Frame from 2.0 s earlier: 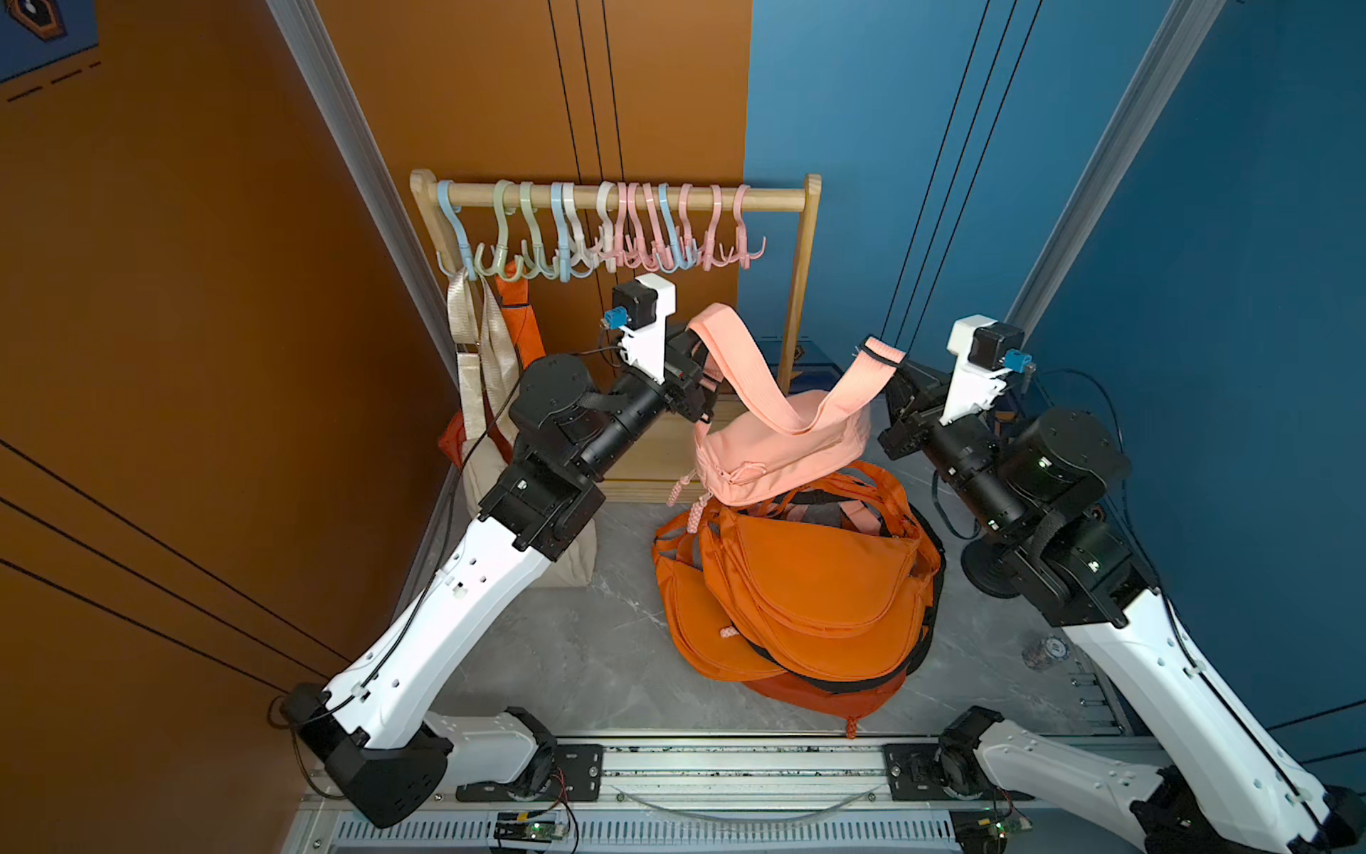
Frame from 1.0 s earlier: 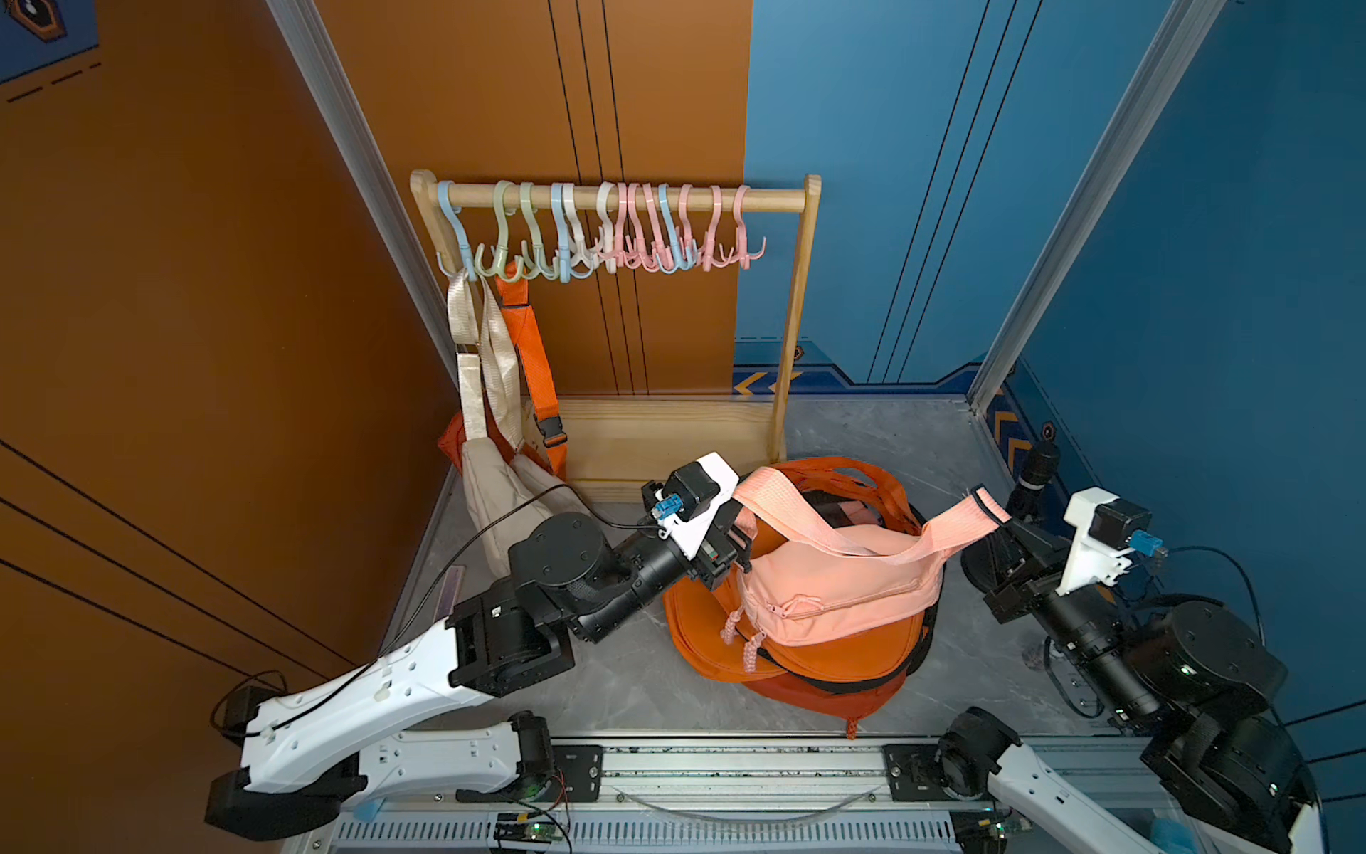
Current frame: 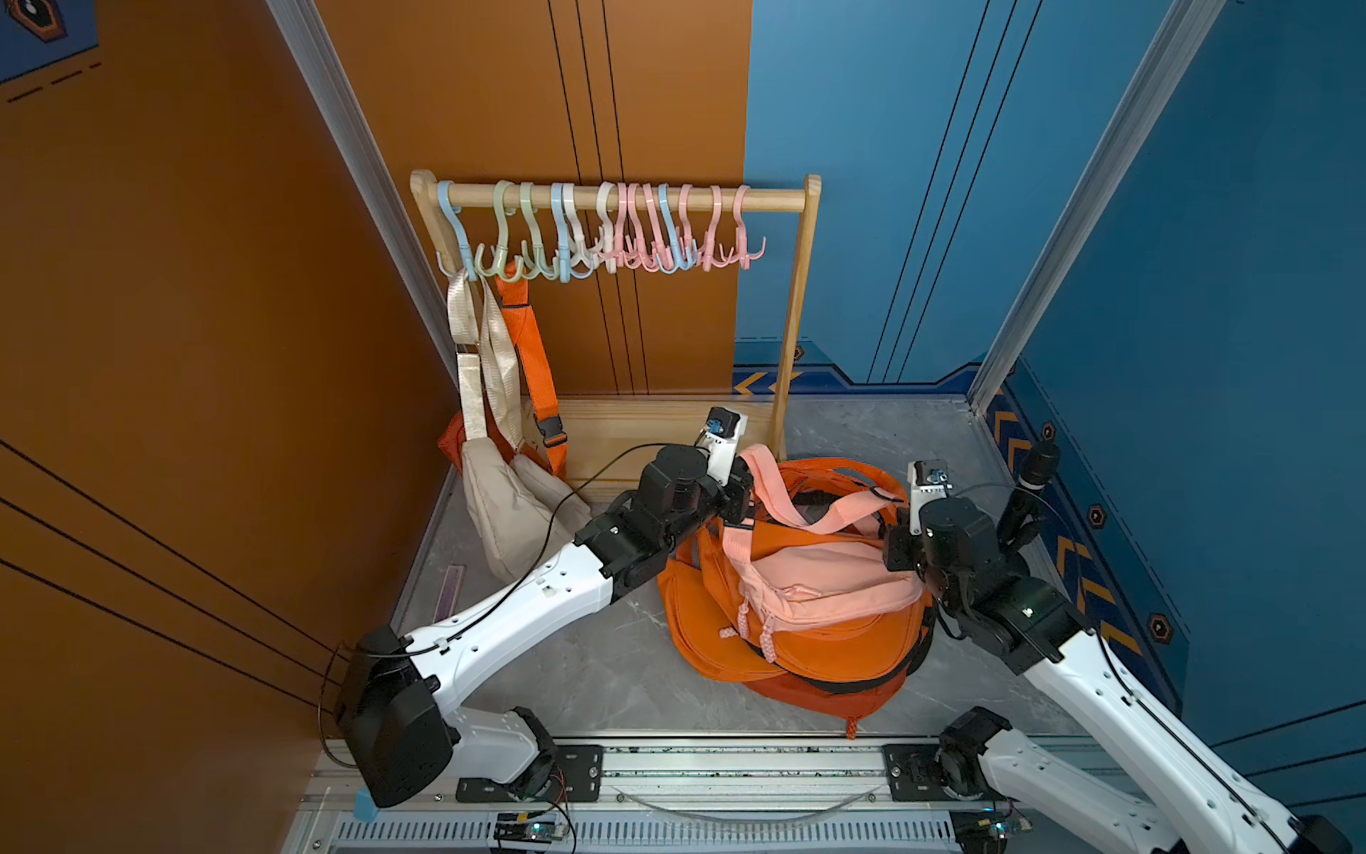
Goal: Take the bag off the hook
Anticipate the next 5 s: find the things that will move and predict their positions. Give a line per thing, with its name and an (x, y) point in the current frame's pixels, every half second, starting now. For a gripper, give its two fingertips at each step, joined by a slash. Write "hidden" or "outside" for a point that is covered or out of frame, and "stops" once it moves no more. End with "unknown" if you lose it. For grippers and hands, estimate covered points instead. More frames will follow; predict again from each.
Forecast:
pink waist bag: (824, 570) (822, 558) (821, 545) (819, 537) stops
left gripper: (745, 465)/(751, 474) (746, 460)/(759, 467) (747, 454)/(766, 461) (715, 444)/(744, 445) (634, 429)/(679, 415) (539, 442)/(581, 430) (476, 471)/(511, 473) (453, 467)/(481, 463) (455, 440)/(478, 425) (459, 404)/(485, 384) (461, 397)/(480, 380)
right gripper: (881, 515)/(890, 508) (878, 510)/(888, 494) (875, 506)/(885, 480) (869, 496)/(877, 461) (858, 477)/(860, 435) (797, 461)/(791, 416) (730, 457)/(713, 416) (700, 464)/(677, 428) (687, 476)/(660, 444) (679, 480)/(651, 450) (666, 468)/(638, 440)

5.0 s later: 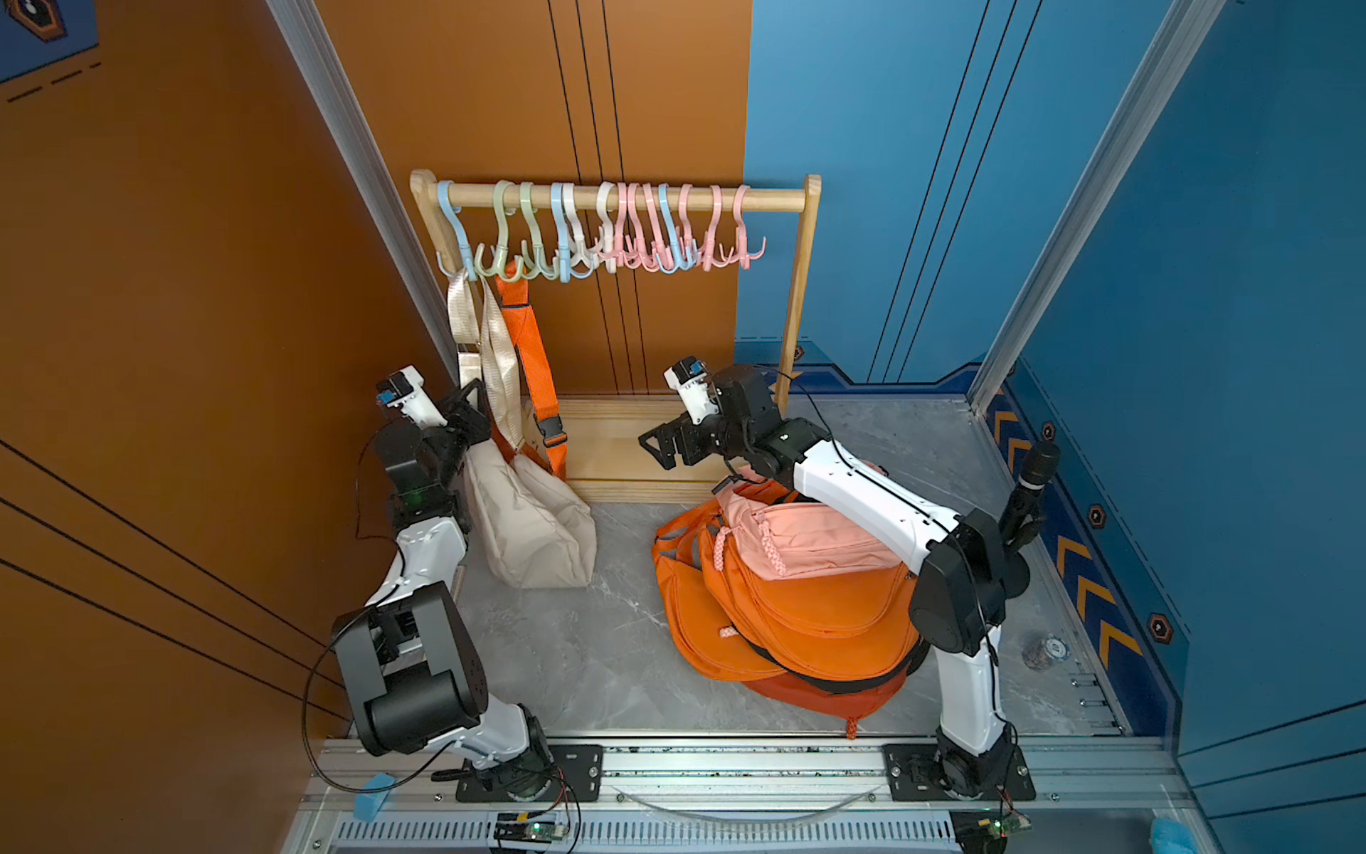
cream shoulder bag: (523, 495) (532, 492) (566, 487) (606, 483) (590, 486) (574, 489) (566, 489) (558, 489) (557, 489) (557, 485) (560, 463)
dark orange sling bag: (502, 418) (507, 418) (511, 420) (514, 423) (525, 425) stops
left gripper: (461, 397)/(480, 380) (486, 392)/(498, 382) (550, 384)/(559, 377) (623, 376)/(632, 371) (573, 389)/(582, 385) (523, 401)/(532, 399) (516, 399)/(524, 397) (509, 397)/(517, 394) (506, 395)/(514, 393) (504, 391)/(513, 389) (504, 346)/(512, 344)
right gripper: (666, 468)/(638, 440) (652, 478)/(624, 452) (664, 475)/(636, 449) (683, 468)/(655, 442) (664, 459)/(634, 433) (645, 450)/(613, 425) (612, 450)/(585, 421) (579, 450)/(557, 417) (572, 438)/(553, 404) (572, 406)/(565, 393) (589, 370)/(586, 362)

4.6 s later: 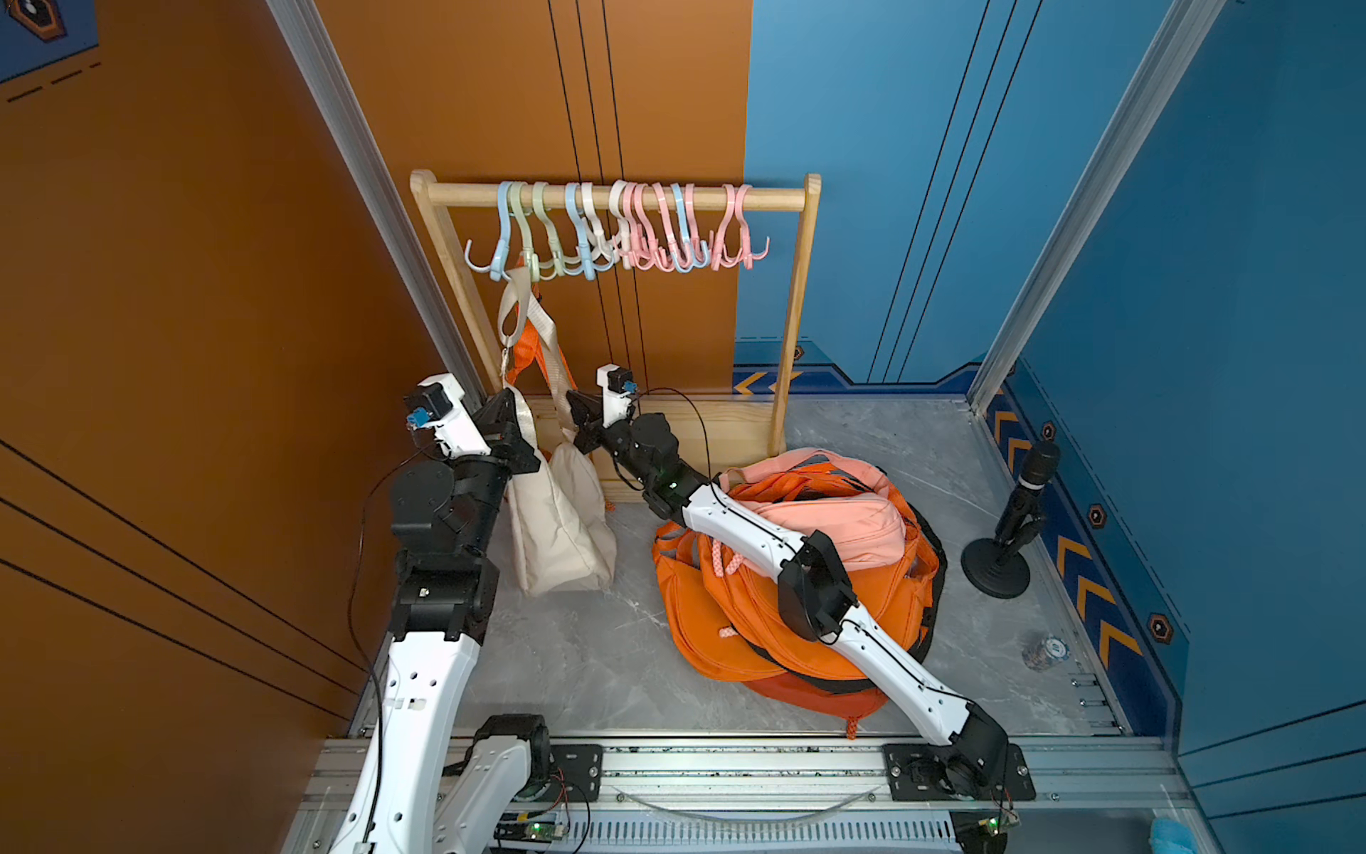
cream shoulder bag: (557, 485) (561, 457) (563, 441) (564, 424) (566, 408) (623, 459) (621, 459) (621, 459) (622, 459) (617, 457) (581, 450)
left gripper: (504, 391)/(512, 389) (504, 335)/(512, 333) (503, 308)/(512, 306) (502, 281)/(511, 279) (502, 254)/(510, 252) (530, 385)/(543, 381) (512, 370)/(534, 361) (505, 305)/(526, 295) (509, 301)/(529, 295) (501, 287)/(512, 282) (482, 248)/(492, 244)
right gripper: (572, 399)/(568, 391) (593, 363)/(591, 354) (618, 352)/(617, 344) (642, 342)/(642, 333) (666, 331)/(668, 322) (653, 342)/(657, 335) (642, 358)/(647, 352) (642, 357)/(646, 351) (640, 359)/(645, 352) (635, 362)/(639, 355) (610, 375)/(614, 369)

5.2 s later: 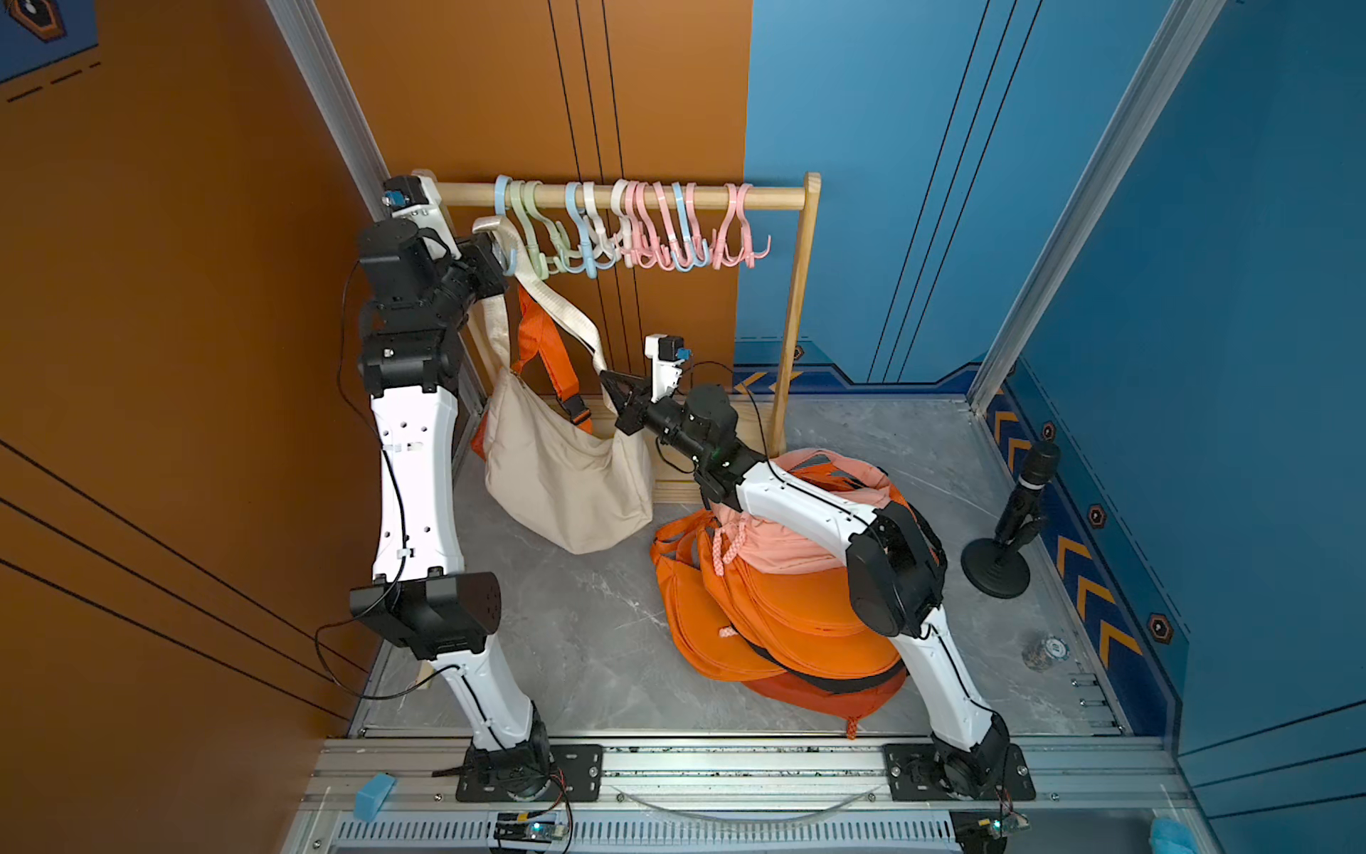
cream shoulder bag: (561, 450) (553, 431) (578, 436) (576, 432) (579, 426) (600, 407) (624, 427) (666, 440) (738, 493) (780, 522) (800, 535)
dark orange sling bag: (532, 423) (538, 418) (534, 425) (543, 419) (551, 416) (558, 418) stops
left gripper: (480, 237)/(491, 233) (504, 209)/(514, 205) (512, 220)/(523, 218) (522, 213)/(532, 209) (528, 205)/(539, 202) (520, 201)/(531, 199) (508, 213)/(517, 212) (519, 233)/(528, 236) (591, 273)/(598, 279) (677, 317)/(683, 324) (729, 355)/(736, 361)
right gripper: (600, 378)/(604, 371) (600, 369)/(604, 363) (610, 371)/(615, 363) (615, 358)/(621, 351) (624, 346)/(631, 339) (638, 335)/(645, 327) (669, 335)/(676, 328) (755, 339)/(762, 332) (864, 367)/(872, 360) (924, 389)/(931, 383) (940, 409)/(947, 403)

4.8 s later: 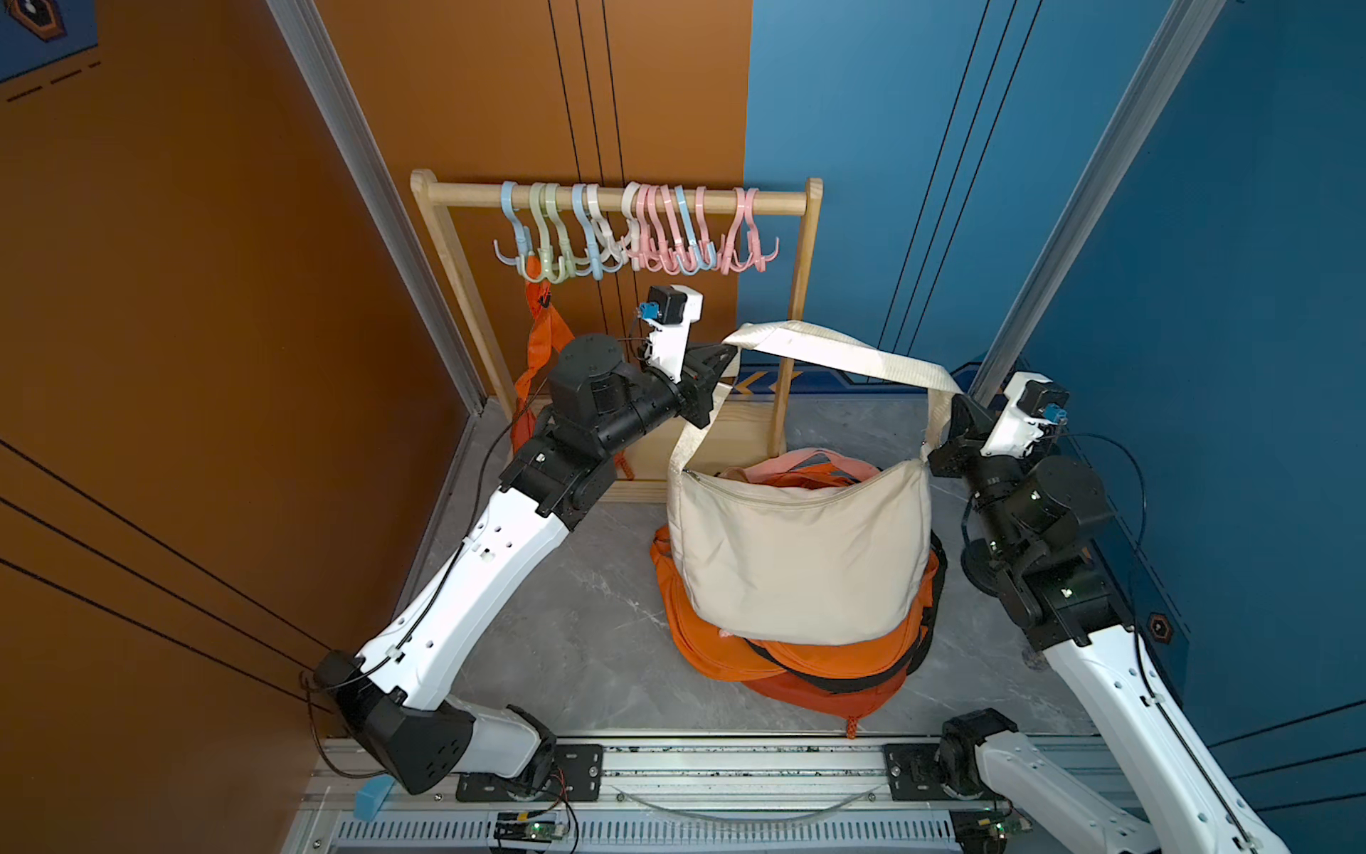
left gripper: (728, 344)/(734, 350) (732, 371)/(738, 378) (731, 395)/(745, 399) (728, 410)/(756, 414) (634, 414)/(662, 414) (540, 418)/(569, 414) (523, 409)/(554, 404) (526, 397)/(558, 391) (525, 393)/(554, 388) (520, 391)/(543, 389) (510, 385)/(534, 383)
right gripper: (952, 401)/(958, 395) (922, 421)/(931, 414) (908, 444)/(918, 431) (899, 472)/(913, 440) (861, 455)/(867, 417) (823, 439)/(820, 393) (787, 443)/(775, 399) (751, 453)/(729, 411) (738, 456)/(713, 414) stops

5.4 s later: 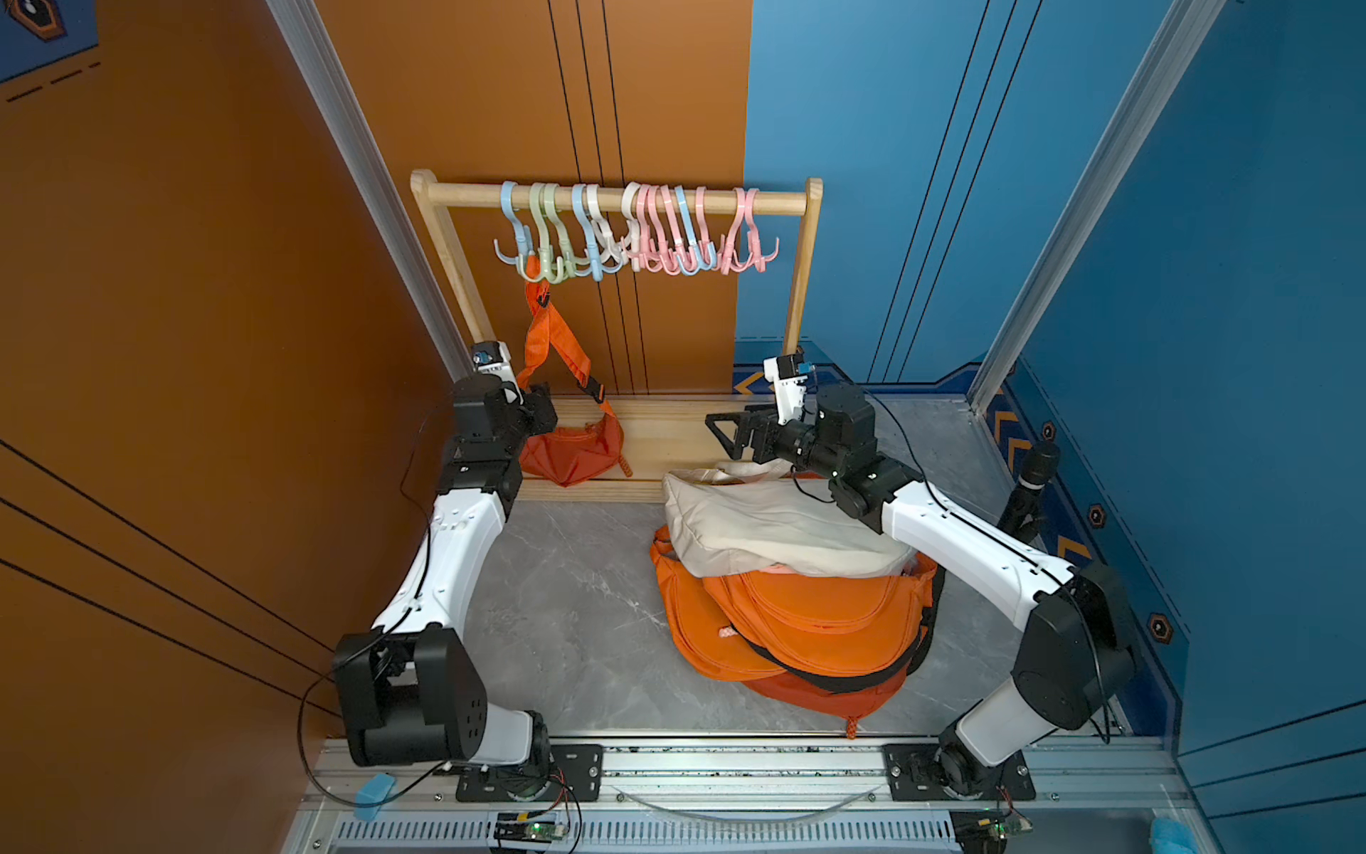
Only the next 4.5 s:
dark orange sling bag: (563, 423) (570, 418) (572, 414) (574, 413) (592, 406) (611, 399) (622, 393) (603, 397) stops
left gripper: (519, 389)/(544, 384) (543, 404)/(570, 398) (534, 387)/(558, 385) (539, 392)/(560, 390) (588, 398)/(608, 395) (637, 403)/(656, 400) (667, 408)/(686, 403) (620, 411)/(646, 402) (609, 357)/(633, 350) (600, 359)/(623, 356)
right gripper: (734, 457)/(704, 418) (733, 461)/(706, 421) (730, 461)/(702, 422) (729, 456)/(702, 418) (737, 444)/(710, 408) (745, 431)/(719, 397) (743, 418)/(717, 386) (704, 406)/(676, 376) (710, 415)/(682, 387) (723, 412)/(695, 380)

